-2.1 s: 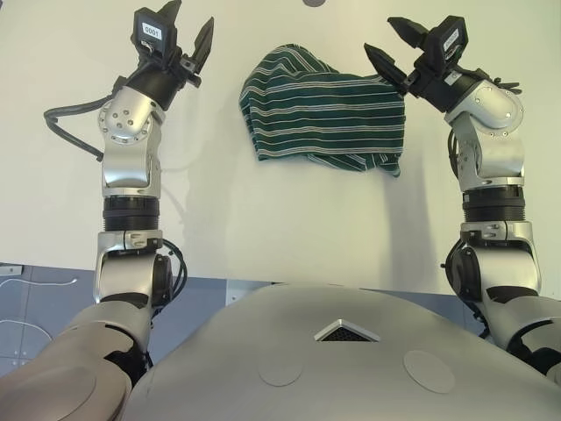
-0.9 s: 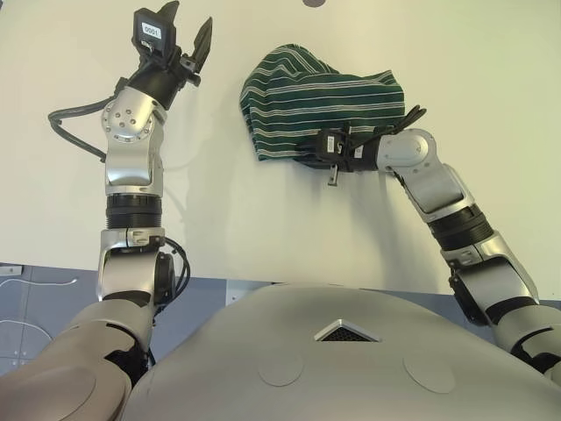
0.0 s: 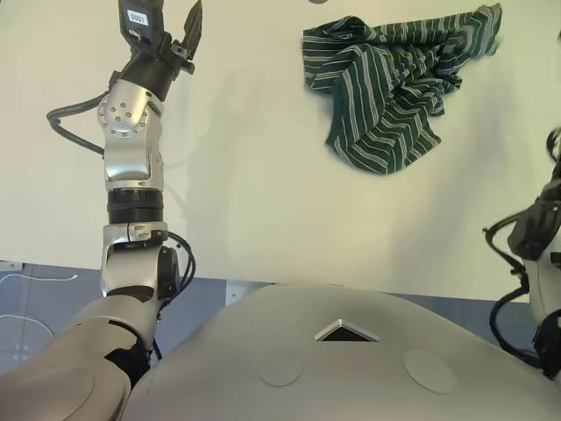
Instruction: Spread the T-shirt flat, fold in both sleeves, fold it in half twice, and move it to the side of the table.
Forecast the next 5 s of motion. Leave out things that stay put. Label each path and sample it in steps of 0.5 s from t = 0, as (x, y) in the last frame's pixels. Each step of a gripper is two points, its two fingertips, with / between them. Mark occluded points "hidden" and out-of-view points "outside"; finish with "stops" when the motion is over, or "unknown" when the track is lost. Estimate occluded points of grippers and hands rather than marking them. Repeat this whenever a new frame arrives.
green striped T-shirt: (392, 85) (386, 94) (364, 128) (365, 115) (362, 114) (351, 103) (312, 84) (298, 141) (299, 144) (309, 155) (324, 169)
left gripper: (160, 0)/(200, 0) (190, 8)/(222, 19) (251, 59)/(271, 84) (285, 133)/(288, 160) (294, 129)/(292, 142) (295, 125)/(295, 130) outside (214, 25)/(225, 37) (222, 132)/(226, 160) (224, 140)/(227, 167) (214, 91)/(228, 112)
right gripper: outside (394, 82)/(379, 106) (378, 160)/(375, 184) (425, 140)/(417, 165) (420, 172)/(410, 193) (409, 164)/(409, 171) outside (405, 20)/(394, 29) (353, 136)/(345, 161) (350, 163)/(345, 187) (373, 122)/(363, 145)

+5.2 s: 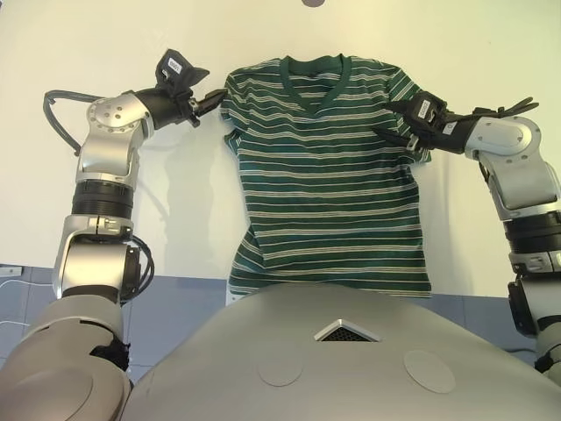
green striped T-shirt: (330, 175) (325, 171) (330, 160) (330, 160) (330, 160) (330, 160) (330, 160) (332, 160) (335, 162) stops
left gripper: (210, 71)/(228, 90) (211, 89)/(214, 91) (170, 31)/(193, 45) (206, 86)/(213, 85) (247, 68)/(252, 63) (210, 90)/(213, 84) (220, 110)/(220, 104) (251, 121)/(250, 117) (288, 122)/(289, 123) (293, 114)/(301, 127) (279, 111)/(295, 137)
right gripper: (382, 105)/(371, 129) (379, 108)/(366, 132) (421, 67)/(401, 84) (422, 69)/(402, 83) (422, 74)/(402, 89) (425, 87)/(405, 99) (424, 92)/(403, 104) (420, 93)/(400, 105) (415, 91)/(396, 104) (424, 93)/(411, 100) (430, 93)/(425, 93)

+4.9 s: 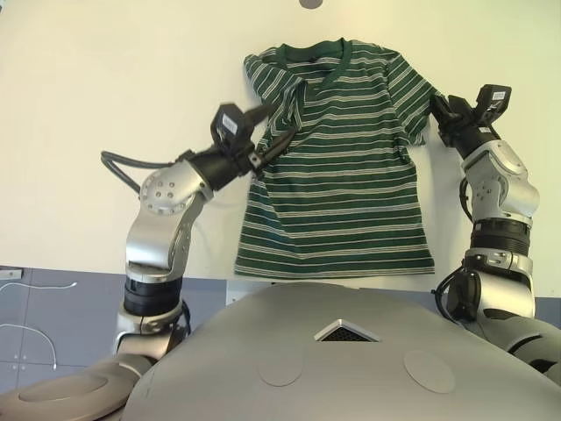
green striped T-shirt: (336, 162) (335, 164) (332, 166) (325, 171) (325, 171) (324, 157) (326, 93) (330, 95) (349, 113) (358, 124) (309, 125)
left gripper: (280, 103)/(296, 129) (278, 144)/(292, 171) (273, 178)/(285, 207) (250, 198)/(255, 226) (231, 233)/(225, 251) (246, 218)/(246, 222) (238, 32)/(239, 36) (193, 29)/(210, 23) (194, 11)/(226, 20) (252, 67)/(266, 91) (261, 165)/(259, 196)
right gripper: (437, 96)/(432, 96) (400, 80)/(395, 83) (382, 70)/(374, 80) (415, 130)/(406, 154) (410, 245)/(416, 260) (397, 208)/(397, 214) (401, 31)/(400, 36) (388, 57)/(377, 75) (336, 112)/(329, 140) (393, 102)/(385, 129) (403, 172)/(408, 196)

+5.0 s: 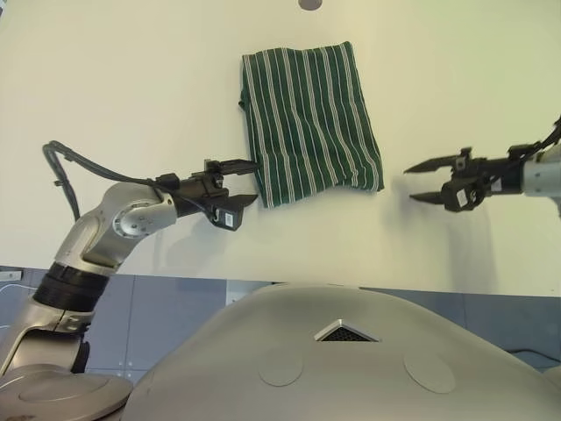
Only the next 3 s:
green striped T-shirt: (309, 125) (307, 102) (304, 79) (389, 71) (486, 75) (543, 108) (543, 108)
left gripper: (261, 165)/(259, 196) (263, 113)/(263, 133) (265, 62)/(267, 70) (216, 31)/(228, 32) (171, 9)/(195, 6) (194, 4)/(224, 11) (179, 6)/(211, 11)
right gripper: (403, 172)/(408, 196) (381, 110)/(383, 127) (359, 48)/(358, 58) (421, 57)/(418, 63) (478, 69)/(469, 74) (424, 26)/(400, 32) (465, 18)/(442, 17)

